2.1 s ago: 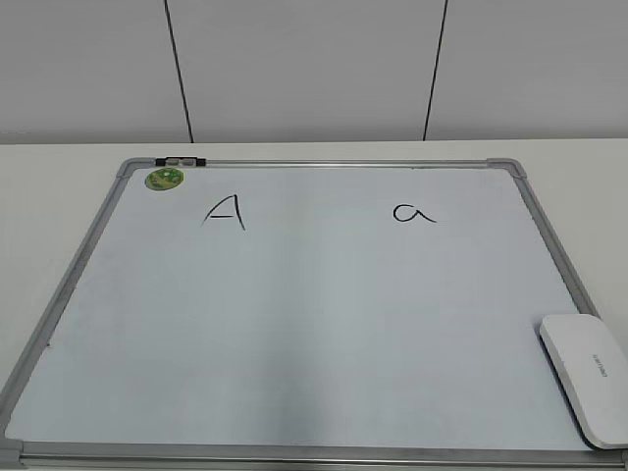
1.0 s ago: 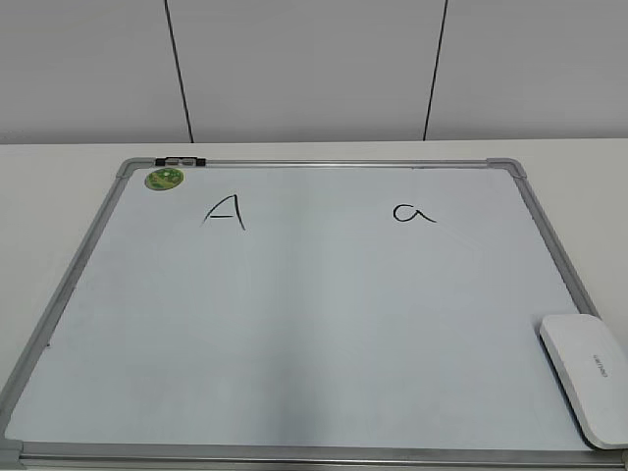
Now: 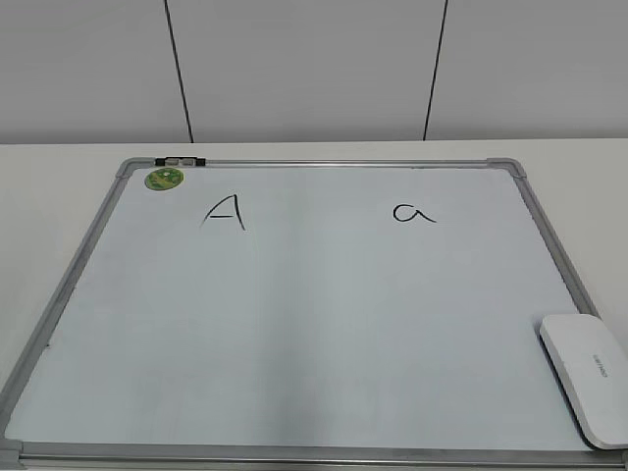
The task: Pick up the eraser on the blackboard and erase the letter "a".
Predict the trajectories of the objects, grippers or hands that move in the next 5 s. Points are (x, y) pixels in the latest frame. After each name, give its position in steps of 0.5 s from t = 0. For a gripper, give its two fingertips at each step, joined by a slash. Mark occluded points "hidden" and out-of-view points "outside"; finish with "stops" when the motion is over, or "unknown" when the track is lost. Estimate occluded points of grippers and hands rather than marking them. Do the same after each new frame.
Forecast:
robot's left gripper: outside outside (17, 176)/(78, 181) (76, 226)/(123, 230) (97, 210)/(136, 209) (115, 229)/(146, 227) (111, 236)/(128, 233) (117, 238)/(132, 235) (121, 241)/(136, 238) (123, 245)/(134, 243) (126, 244)/(129, 243)

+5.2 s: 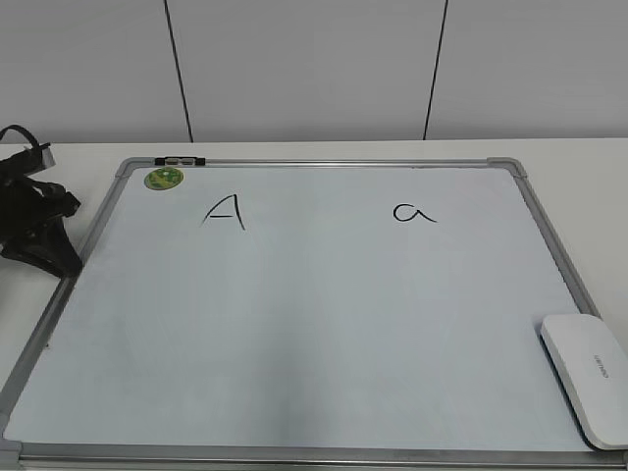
white board eraser: (592, 380) (592, 380) (592, 380) (592, 380) (592, 380) (592, 380) (592, 380) (592, 380) (593, 371) (596, 349) (570, 297)
robot's right gripper: outside outside outside (596, 369)/outside (564, 371)/outside (556, 365)/(624, 363) (568, 383)/outside (565, 390)/outside (567, 387)/(625, 386) (569, 371)/(626, 370) (549, 285)/(604, 282)

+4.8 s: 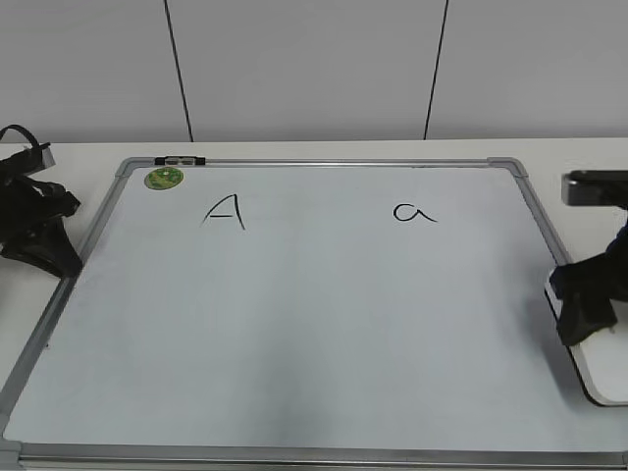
white board eraser: (598, 336) (530, 240) (469, 198) (454, 204) (438, 208) (408, 213) (386, 219) (394, 217) (429, 198) (477, 169) (523, 186)
robot's right gripper: (570, 344)/outside (498, 225)/(546, 220) (443, 198)/(481, 192) (430, 204)/(466, 199) (425, 212)/(460, 206) (376, 218)/(410, 208) (364, 224)/(396, 211) (374, 222)/(408, 210) (416, 214)/(450, 206) (448, 199)/(484, 191) (486, 168)/(528, 159)

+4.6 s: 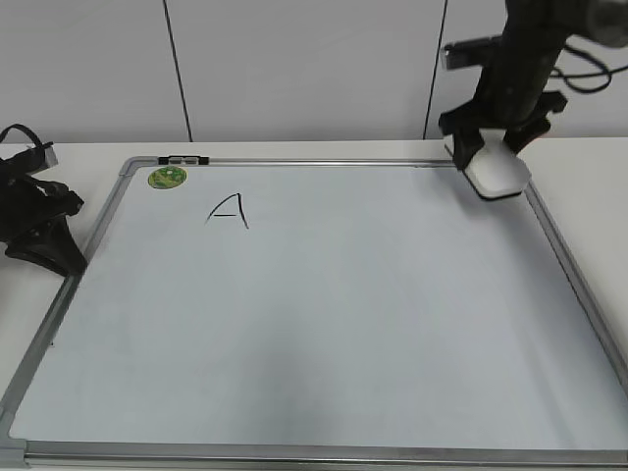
white board eraser: (487, 163) (532, 192) (554, 228) (547, 251) (544, 255) stops
robot's left gripper: (126, 244)/(129, 243) (126, 244)/(129, 243) (126, 244)/(129, 243) (126, 244)/(129, 243) (126, 244)/(129, 243) (126, 244)/(129, 243) (117, 232)/(138, 227) (105, 174)/(133, 169) (93, 91)/(126, 90) (27, 22)/(71, 26) outside
robot's right gripper: (458, 174)/(495, 166) (496, 187)/(539, 179) (531, 232)/(577, 231) (519, 252)/(564, 252) (514, 253)/(559, 253) (517, 247)/(570, 247) (523, 208)/(576, 207) (530, 193)/(583, 190) (543, 140)/(600, 139) (579, 83)/outside outside

